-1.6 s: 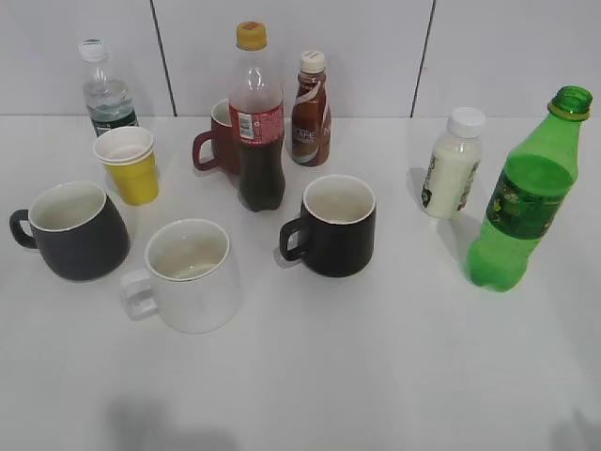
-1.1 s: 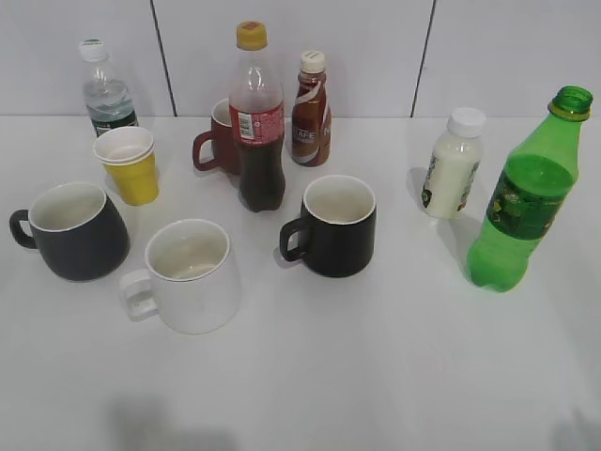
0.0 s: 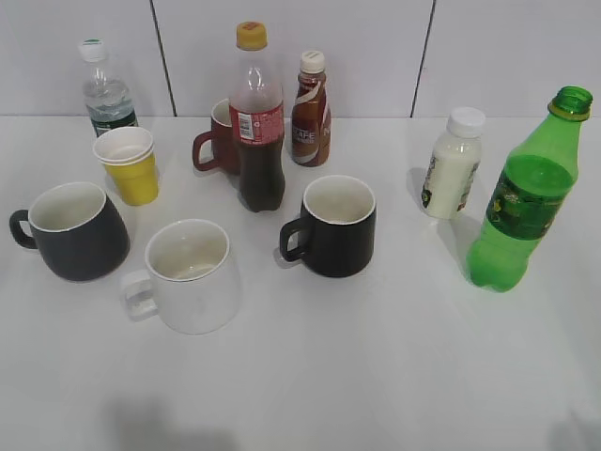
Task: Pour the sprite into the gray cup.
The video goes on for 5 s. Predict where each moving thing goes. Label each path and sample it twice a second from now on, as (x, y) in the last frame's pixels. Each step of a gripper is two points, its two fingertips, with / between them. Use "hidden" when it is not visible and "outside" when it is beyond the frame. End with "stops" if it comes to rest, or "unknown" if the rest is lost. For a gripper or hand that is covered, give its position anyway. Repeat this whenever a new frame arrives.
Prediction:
gray cup: (75, 231) (75, 231) (75, 231) (75, 231) (76, 230) (81, 228) (76, 219) (54, 190) (47, 177) (46, 171) (53, 170)
robot's left gripper: outside outside outside/(20, 198) (20, 231)/(43, 240) (27, 220)/(51, 228) (56, 212)/(64, 215) (57, 215)/(60, 216) (26, 177)/(30, 179) (12, 152)/(16, 154) (12, 153)/(16, 154) (17, 150)/(21, 151)
robot's right gripper: outside outside outside outside outside outside outside outside (577, 190)/outside (500, 226)/(565, 214) (485, 217)/(542, 214)

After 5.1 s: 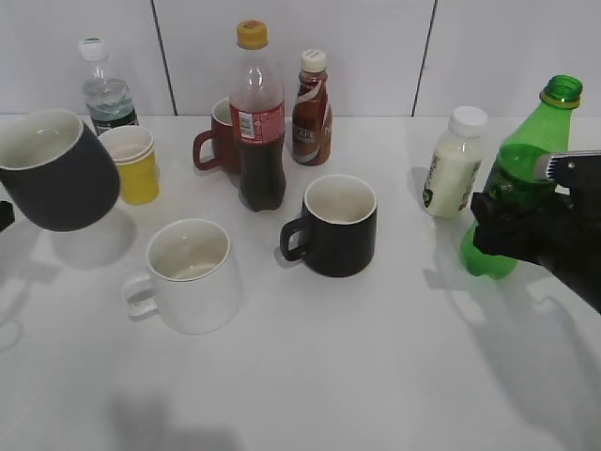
gray cup: (54, 170) (139, 191) (223, 212) (255, 230) (269, 241) (269, 241) (269, 241) (208, 208) (129, 166) (49, 123) (52, 166)
green sprite bottle: (519, 181) (476, 156) (432, 130) (388, 116) (381, 111) (379, 110) (378, 109) (427, 117) (491, 127) (555, 138) (551, 138)
robot's left gripper: (28, 150)/(32, 152) (86, 143)/(90, 146) (195, 165)/(198, 169) (234, 187)/(237, 190) (241, 189)/(244, 193) (241, 189)/(244, 193) (241, 189)/(244, 193) (244, 185)/(247, 188) (193, 109)/(197, 111) (11, 111)/(15, 112) (24, 168)/(28, 169)
robot's right gripper: (487, 211)/(537, 209) (488, 205)/(521, 193) (422, 167)/(446, 137) (398, 138)/(410, 100) (395, 121)/(401, 81) (397, 117)/(401, 76) (397, 116)/(401, 75) (396, 121)/(407, 80) (404, 103)/(439, 82) (532, 154)/(570, 153) (517, 161)/(555, 159)

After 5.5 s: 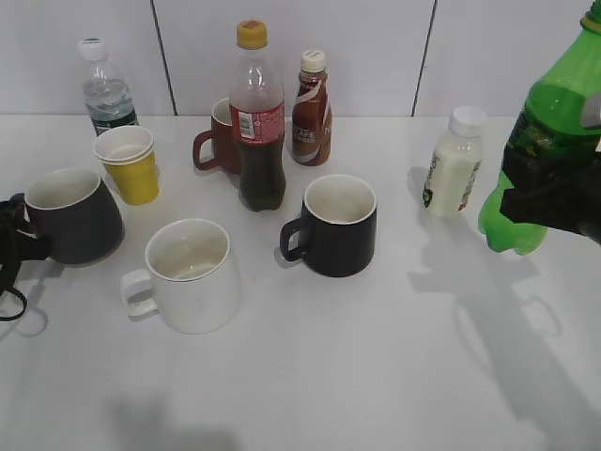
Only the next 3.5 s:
green sprite bottle: (547, 137) (550, 141) (543, 171) (535, 194) stops
robot's left gripper: (39, 208)/(44, 208) (24, 211)/(45, 214) (9, 208)/(33, 214) (0, 167)/(26, 174) outside outside stops
robot's right gripper: (517, 161)/(554, 159) (517, 161)/(554, 159) (517, 189)/(553, 187) (504, 205)/(566, 202) (534, 1)/outside outside outside outside

